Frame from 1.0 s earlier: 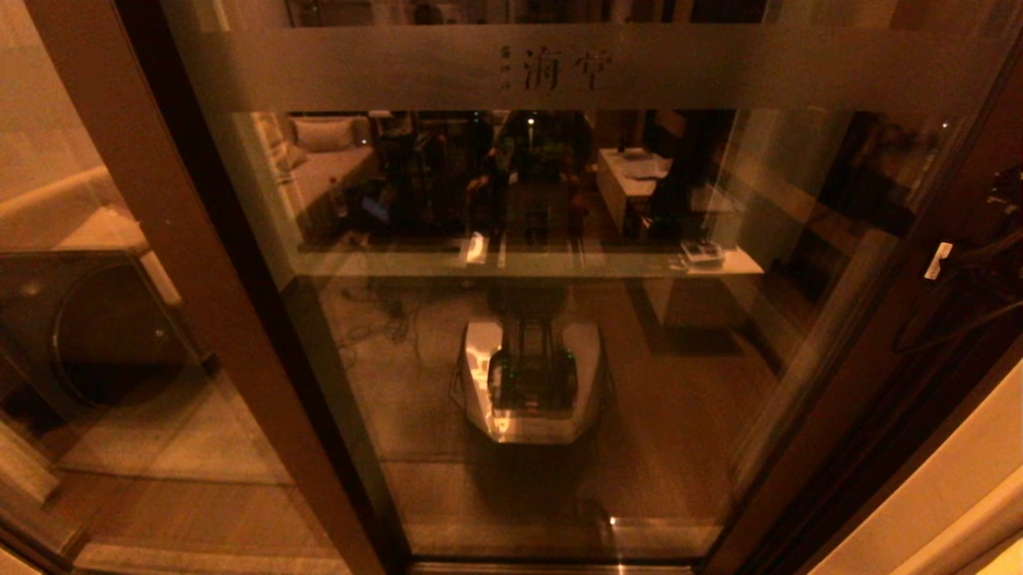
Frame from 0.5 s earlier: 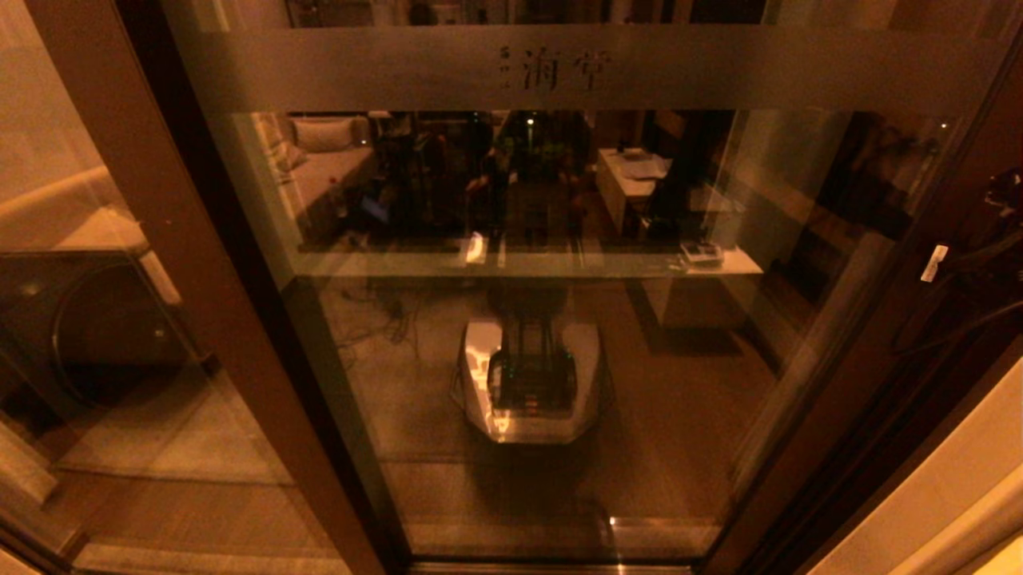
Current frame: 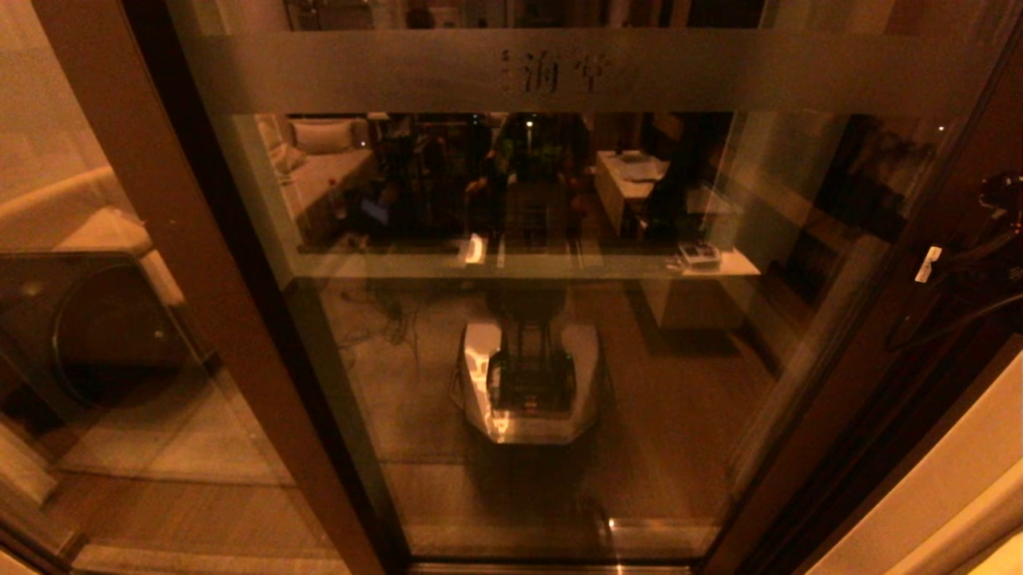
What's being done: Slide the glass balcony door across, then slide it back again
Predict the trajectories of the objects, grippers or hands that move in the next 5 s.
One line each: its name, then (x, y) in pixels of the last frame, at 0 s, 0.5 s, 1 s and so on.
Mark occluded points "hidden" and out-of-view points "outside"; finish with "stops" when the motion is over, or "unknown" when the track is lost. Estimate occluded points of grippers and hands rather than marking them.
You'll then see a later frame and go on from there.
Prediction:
glass sliding door: (540, 264) (551, 265) (577, 265) (594, 265) stops
robot's right gripper: (977, 266) (986, 264) (1006, 260) (1017, 263) outside outside outside stops

